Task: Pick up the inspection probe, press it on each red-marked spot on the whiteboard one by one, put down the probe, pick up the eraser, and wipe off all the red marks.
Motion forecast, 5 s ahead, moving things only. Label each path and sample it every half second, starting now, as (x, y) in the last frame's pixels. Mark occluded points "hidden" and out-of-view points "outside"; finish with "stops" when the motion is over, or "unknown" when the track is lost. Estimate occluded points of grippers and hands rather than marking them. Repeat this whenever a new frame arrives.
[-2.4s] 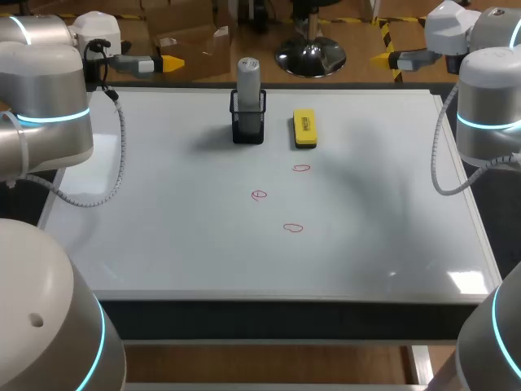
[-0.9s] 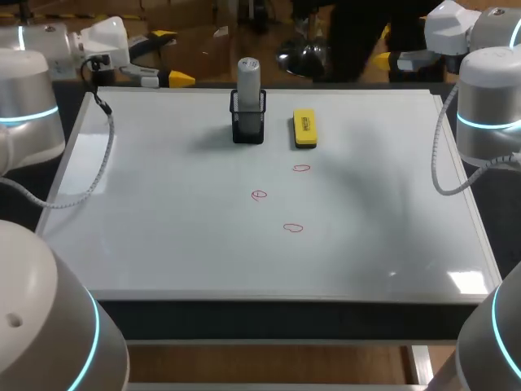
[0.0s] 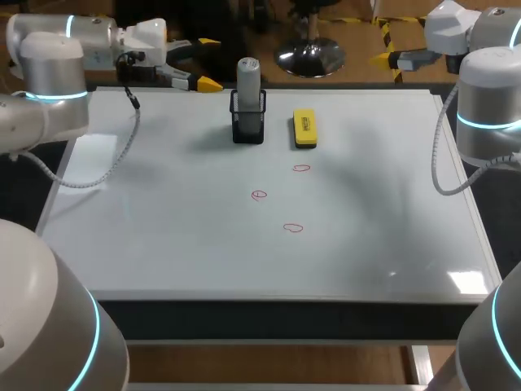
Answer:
grey cylindrical inspection probe: (249, 97) (249, 97) (249, 97) (249, 97) (249, 97) (249, 95) (249, 85) (248, 67) (242, 48) (215, 46) (188, 56)
robot's left gripper: (221, 63) (236, 72) (249, 78) (259, 79) (259, 80) (258, 79) (259, 68) (258, 47) (253, 26) (224, 21) (194, 34)

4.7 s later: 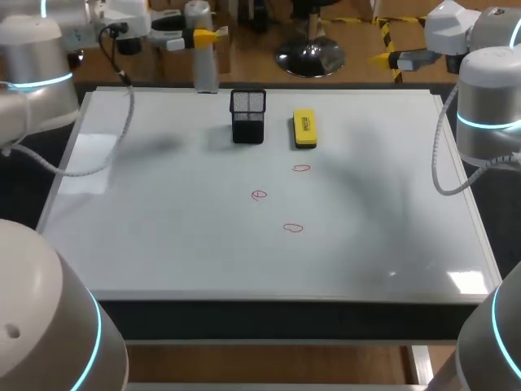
grey cylindrical inspection probe: (203, 47) (180, 62) (168, 76) (169, 83) stops
robot's left gripper: (210, 24) (189, 41) (176, 56) (176, 64) stops
robot's right gripper: (396, 42) (396, 42) (396, 42) (396, 42) (396, 42) (375, 59) (367, 76) (366, 75) (365, 73) (356, 92) (350, 101)

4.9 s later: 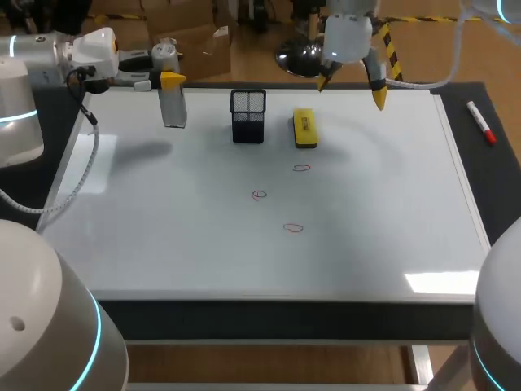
yellow whiteboard eraser: (305, 128) (305, 128) (305, 128) (305, 128) (305, 128) (306, 128) (312, 125) (336, 112) (371, 115) (381, 122) (392, 128)
robot's right gripper: (351, 99) (339, 107) (323, 119) (317, 127) (311, 129) (311, 128) (310, 128) (335, 113) (373, 116) (393, 129) (395, 130)

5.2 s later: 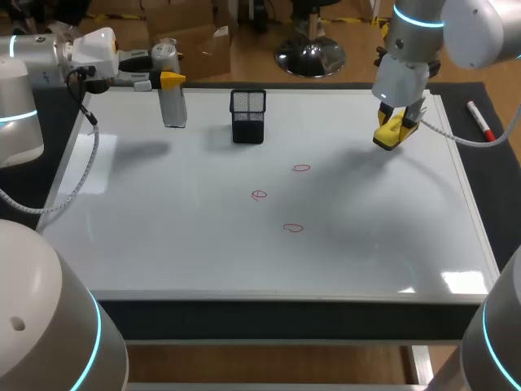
grey cylindrical inspection probe: (170, 85) (188, 98) (217, 118) (235, 137) (246, 149) (251, 155) (254, 157) (254, 158) (249, 159) (220, 165) (191, 170)
robot's left gripper: (177, 65) (194, 76) (227, 98) (247, 119) (255, 132) (262, 136) (265, 138) (266, 139) (265, 139) (243, 136) (201, 146)

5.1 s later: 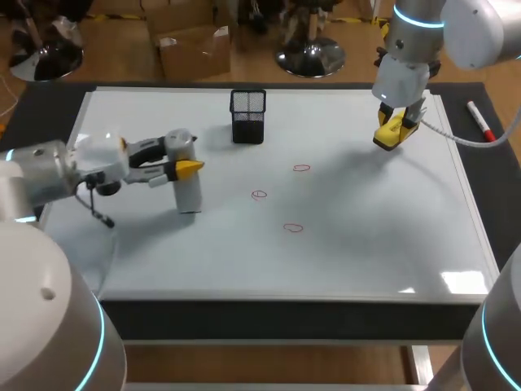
grey cylindrical inspection probe: (185, 171) (149, 188) (131, 195) (124, 197) stops
yellow whiteboard eraser: (396, 130) (396, 130) (396, 130) (393, 130) (367, 129) (314, 132) (283, 148) (275, 157) (267, 165) (260, 173) (256, 180)
robot's left gripper: (192, 149) (152, 165) (128, 171) stops
robot's right gripper: (395, 130) (395, 130) (395, 130) (395, 130) (365, 126) (313, 130) (283, 151) (276, 164) (275, 163) (259, 174) (246, 182)

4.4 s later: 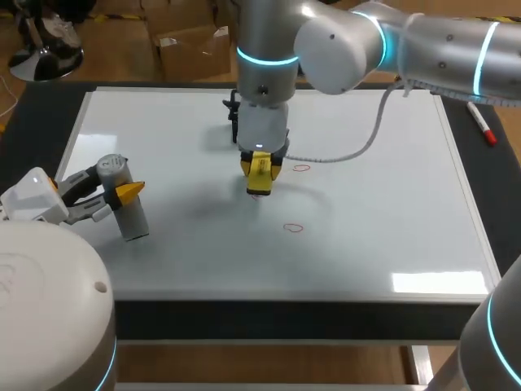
yellow whiteboard eraser: (260, 172) (257, 178) (253, 185) (250, 191) (263, 194) (273, 187) (303, 184) (344, 186) (366, 177) (376, 161) (387, 146)
robot's right gripper: (264, 173) (247, 180) (245, 188) (250, 194) (264, 198) (272, 190) (300, 185) (341, 189) (380, 181) (394, 162) (387, 147)

